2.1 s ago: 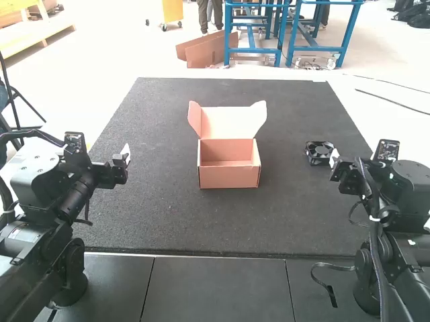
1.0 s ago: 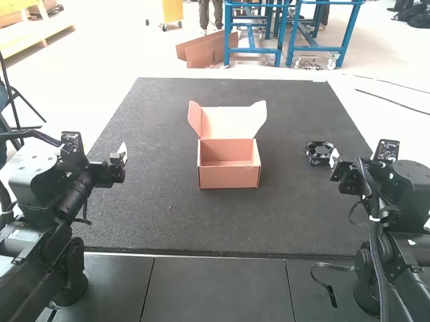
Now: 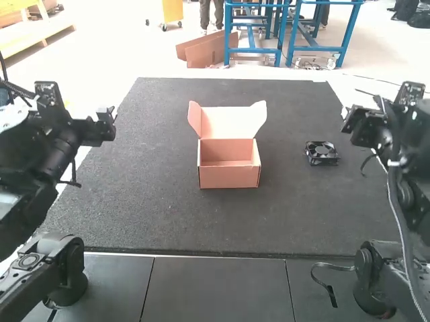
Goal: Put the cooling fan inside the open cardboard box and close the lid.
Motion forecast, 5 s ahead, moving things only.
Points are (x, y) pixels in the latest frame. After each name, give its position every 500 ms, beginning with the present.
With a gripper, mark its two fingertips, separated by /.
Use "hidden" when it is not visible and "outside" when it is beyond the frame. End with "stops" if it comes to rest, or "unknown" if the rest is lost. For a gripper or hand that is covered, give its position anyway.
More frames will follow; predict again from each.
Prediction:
robot's left gripper: (72, 100)/(112, 98) (86, 94)/(125, 93) (91, 106)/(128, 106) (91, 102)/(128, 102) (91, 100)/(128, 100) (91, 101)/(128, 101) (90, 102)/(128, 102) stops
robot's right gripper: (347, 108)/(386, 113) (343, 83)/(381, 85) (353, 81)/(388, 83) (349, 116)/(379, 117) (342, 134)/(370, 134) (335, 145)/(361, 147) (333, 144)/(358, 147) (333, 143)/(358, 145) (334, 149)/(360, 151) (336, 154)/(355, 156) (342, 153)/(342, 153)

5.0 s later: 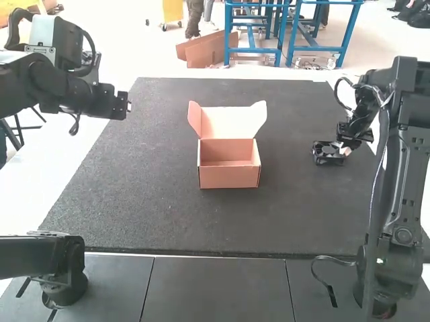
black cooling fan: (329, 153) (330, 121) (303, 106) (235, 117) (232, 142) (229, 152) (226, 160) (223, 168) stops
robot's left gripper: (90, 104)/(128, 105) (94, 118)/(131, 118) (95, 118)/(132, 118) (95, 117)/(132, 117) (96, 117)/(132, 117) (96, 117)/(132, 117) (97, 116)/(133, 116) (125, 121)/(158, 123) (141, 114)/(172, 114) (150, 111)/(179, 110) (170, 108)/(198, 108)
robot's right gripper: (342, 153)/(342, 153) (356, 111)/(356, 111) (318, 102)/(318, 102) (253, 121)/(253, 121) (247, 144)/(247, 144) (245, 152)/(245, 152) (226, 143)/(251, 148) (245, 102)/(272, 106) (263, 110)/(290, 110) (257, 102)/(282, 102) (253, 103)/(277, 102)

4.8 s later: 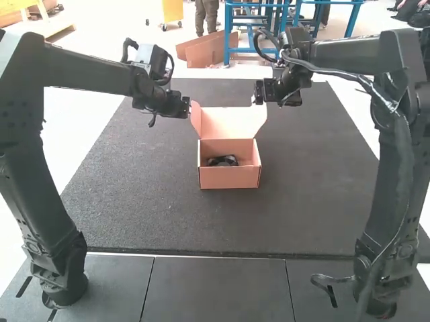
robot's left gripper: (160, 109)/(188, 108) (173, 111)/(201, 112) (173, 111)/(201, 112) (173, 112)/(201, 112) (173, 112)/(201, 113) (173, 109)/(201, 110) (173, 112)/(202, 113) (171, 108)/(200, 110) (170, 111)/(199, 112) (169, 118)/(199, 121) (172, 121)/(202, 124)
robot's right gripper: (255, 105)/(279, 104) (253, 104)/(273, 104) (255, 107)/(265, 107) (259, 104)/(265, 104) (261, 104)/(261, 104) (262, 106)/(262, 106) (265, 109)/(265, 109) (264, 113)/(264, 113) (263, 119)/(263, 119) (262, 125)/(262, 125) (262, 135)/(262, 135)

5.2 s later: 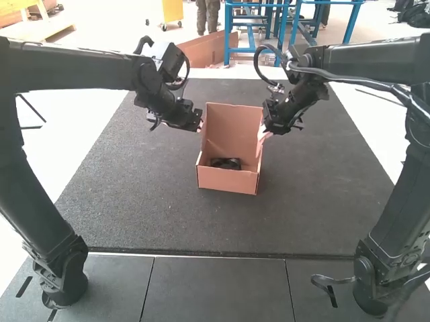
cardboard box with hinged lid: (230, 148) (230, 153) (229, 157) (230, 157) (230, 156) (230, 157) (230, 160) (230, 166) stops
robot's left gripper: (171, 122)/(201, 125) (172, 129)/(202, 131) (171, 138)/(201, 142) (165, 129)/(196, 133) (162, 88)/(195, 90) (191, 99)/(221, 104) (199, 112)/(228, 119) (201, 136)/(230, 145) (198, 152)/(226, 161) (176, 89)/(207, 92) (144, 50)/(179, 53)
robot's right gripper: (260, 137)/(260, 137) (255, 145)/(255, 145) (258, 158)/(258, 158) (246, 149)/(271, 150) (255, 135)/(280, 136) (283, 109)/(313, 109) (309, 126)/(340, 124) (309, 132)/(340, 132) (308, 131)/(338, 133) (306, 114)/(337, 117) (312, 75)/(344, 77)

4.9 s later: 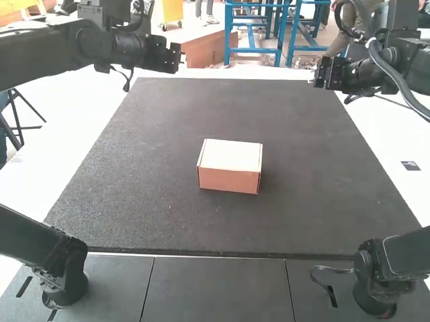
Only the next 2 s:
robot's left gripper: (150, 52)/(185, 53) (106, 67)/(144, 72) (105, 105)/(141, 110) (92, 122)/(130, 127) (96, 142)/(132, 146)
robot's right gripper: (310, 83)/(342, 86) (321, 70)/(356, 71) (335, 111)/(373, 111) (344, 130)/(385, 128) (339, 153)/(377, 152)

